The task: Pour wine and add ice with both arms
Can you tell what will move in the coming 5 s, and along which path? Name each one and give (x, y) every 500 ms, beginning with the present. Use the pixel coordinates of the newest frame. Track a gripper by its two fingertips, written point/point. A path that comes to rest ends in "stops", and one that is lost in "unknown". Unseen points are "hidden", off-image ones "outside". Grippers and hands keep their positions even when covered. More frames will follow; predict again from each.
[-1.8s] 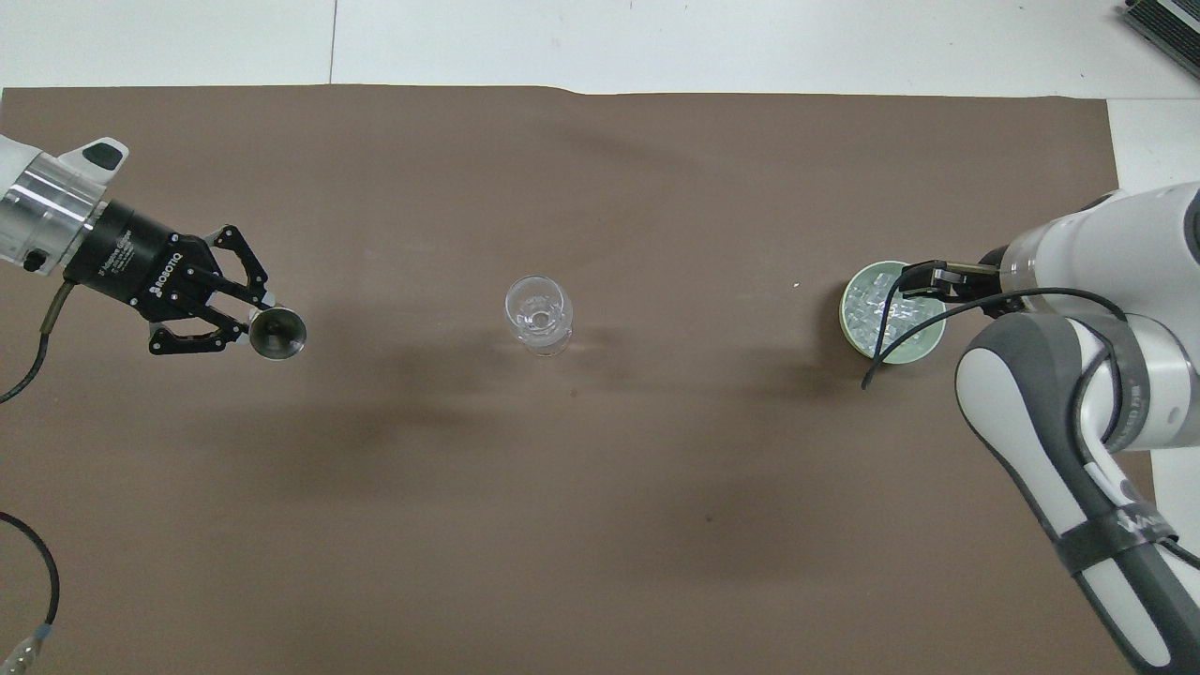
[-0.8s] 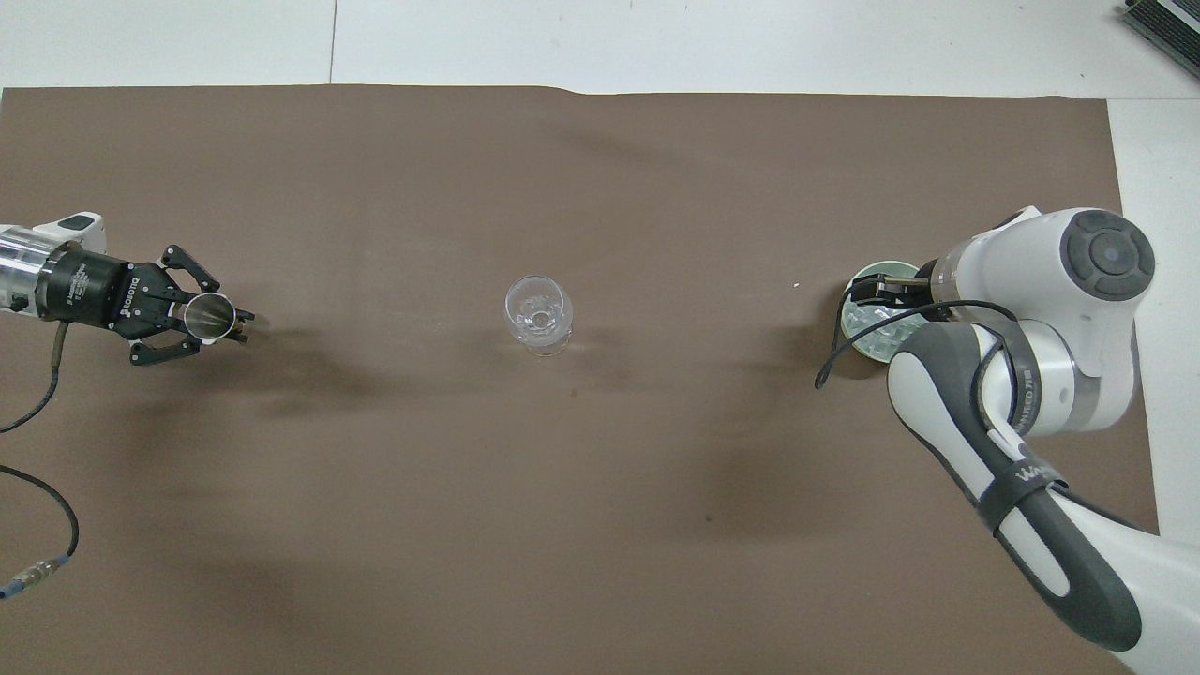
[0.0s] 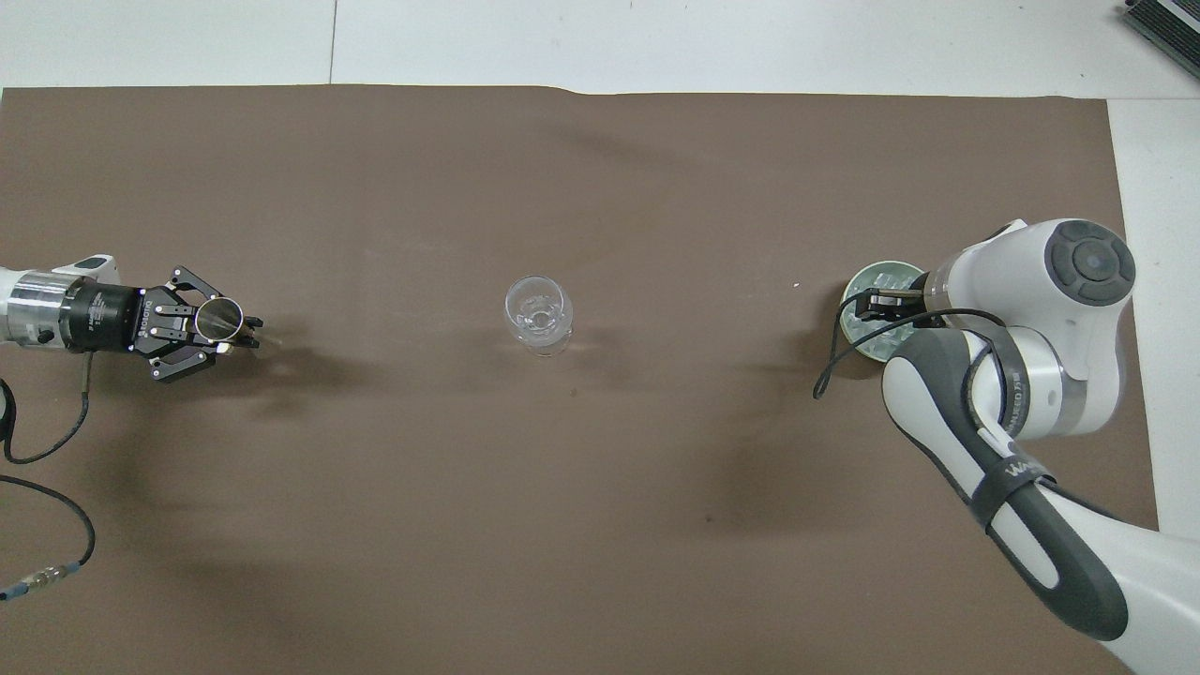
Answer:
steel jigger: (238, 326) (246, 335) (247, 339) stops
robot's left gripper: (261, 322)/(258, 339) (270, 329)/(267, 346) (265, 330)/(263, 346) (269, 332)/(267, 349) (269, 333)/(268, 349) (271, 335)/(269, 350) (272, 333)/(269, 353) (271, 328)/(268, 359) (263, 313)/(253, 381) (236, 307)/(222, 376) (170, 285)/(151, 358)
robot's right gripper: (902, 321)/(876, 318) (902, 308)/(885, 306) (938, 310)/(919, 308) (967, 324)/(947, 321) (937, 305)/(916, 304) (847, 288)/(824, 287) (724, 302)/(701, 300) (614, 311)/(591, 305) (552, 310)/(530, 304) (543, 311)/(521, 305) (544, 317)/(523, 311)

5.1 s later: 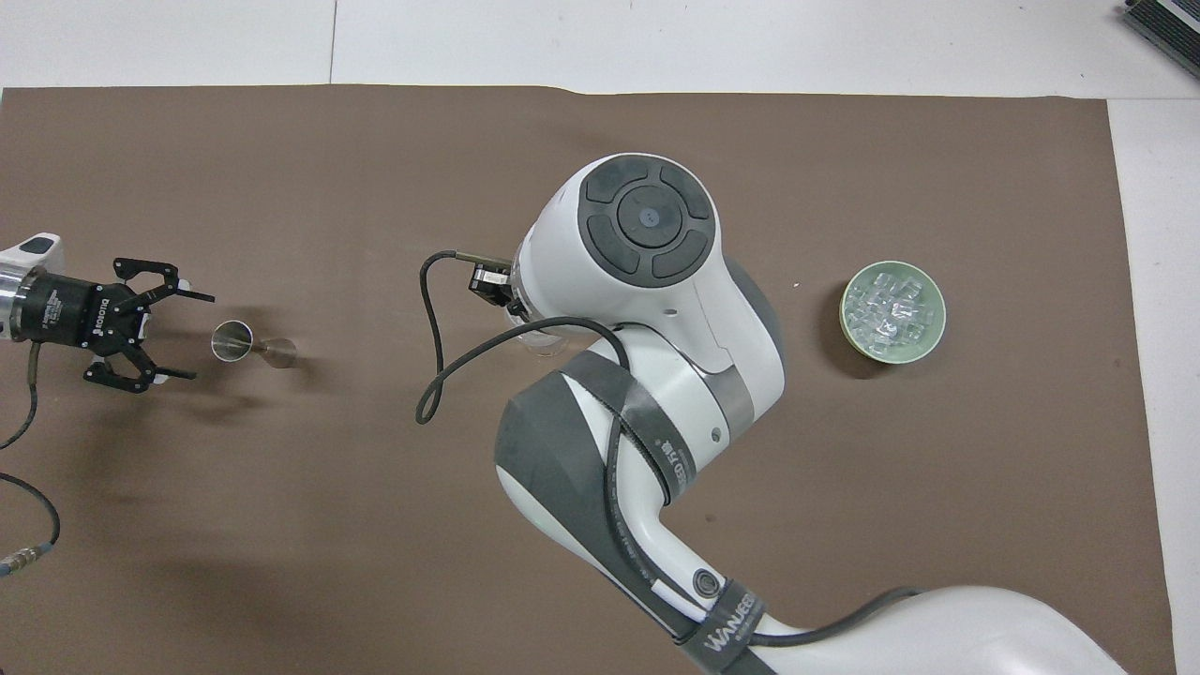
robot's left gripper: (155, 280)/(135, 353) (93, 249)/(66, 326) (35, 235)/outside outside outside (12, 308)/outside (109, 334)/outside (114, 359)/outside (107, 345)/outside (102, 344)/outside (93, 340)/outside
robot's right gripper: (543, 318)/(523, 312) (542, 322)/(522, 316) (542, 322)/(522, 316) (542, 322)/(522, 316) (542, 322)/(522, 316) (542, 322)/(522, 316) (546, 323)/(518, 314) (544, 324)/(516, 316) (541, 315)/(512, 307) (650, 295)/(595, 275) (823, 315)/(725, 292)

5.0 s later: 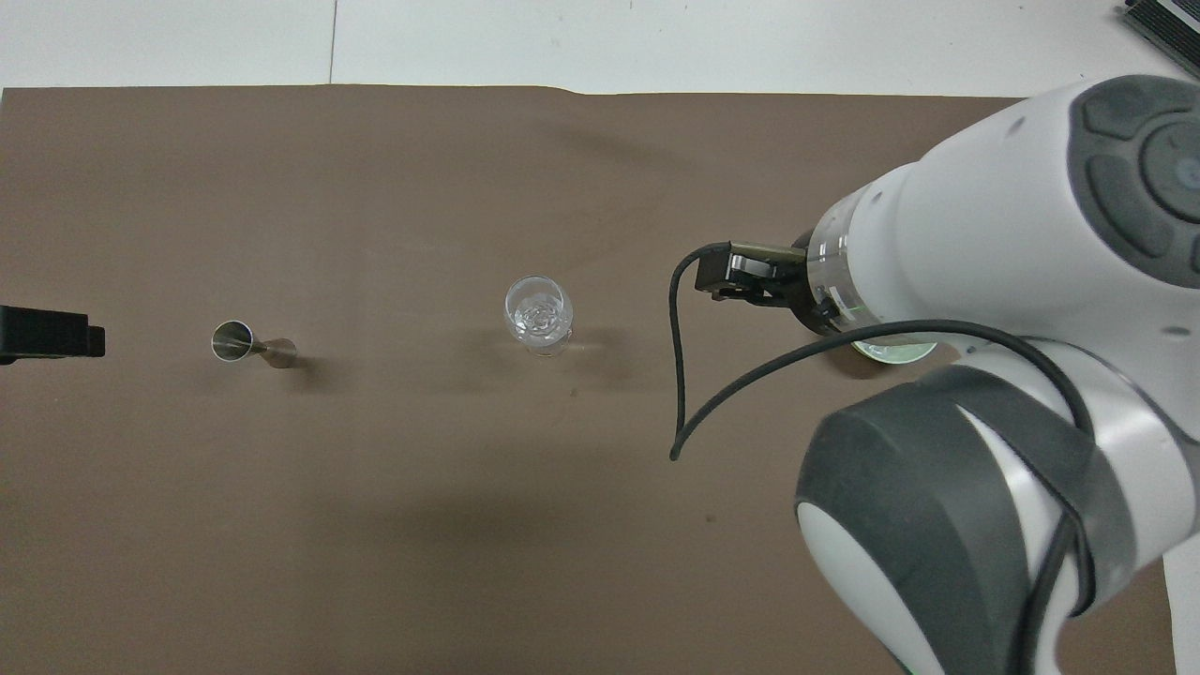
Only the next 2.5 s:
robot's right gripper: (816, 311)/(719, 288) (924, 316)/(820, 304) (1061, 339)/(950, 324) (1111, 354)/(997, 337) stops

